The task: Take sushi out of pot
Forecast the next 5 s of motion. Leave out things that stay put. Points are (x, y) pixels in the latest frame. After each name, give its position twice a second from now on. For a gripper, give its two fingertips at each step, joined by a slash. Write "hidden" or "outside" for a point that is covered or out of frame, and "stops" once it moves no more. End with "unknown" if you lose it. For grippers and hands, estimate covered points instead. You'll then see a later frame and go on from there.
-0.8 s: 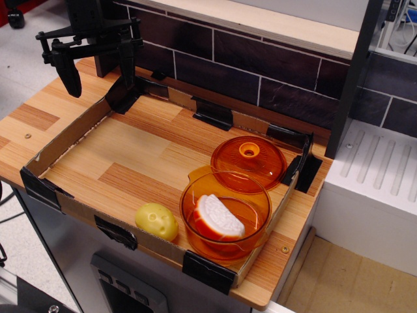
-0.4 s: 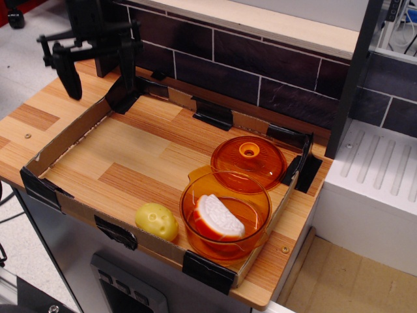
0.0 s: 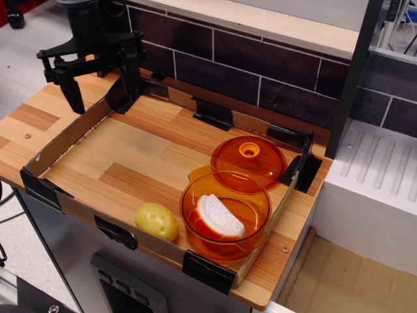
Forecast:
salmon sushi toy: (218, 218) (218, 218) (218, 218) (218, 218) (218, 218) (218, 218) (218, 218) (220, 217) (223, 216) (228, 188) (202, 146)
black robot gripper: (80, 113)/(134, 98) (110, 138)/(165, 119) (141, 162)/(195, 140) (178, 205)/(228, 176) (199, 217)/(244, 186) (204, 224)/(246, 193) (207, 228)/(246, 199) (207, 232)/(247, 204) (210, 233)/(243, 209) (213, 203)/(244, 180) (187, 160)/(216, 136)

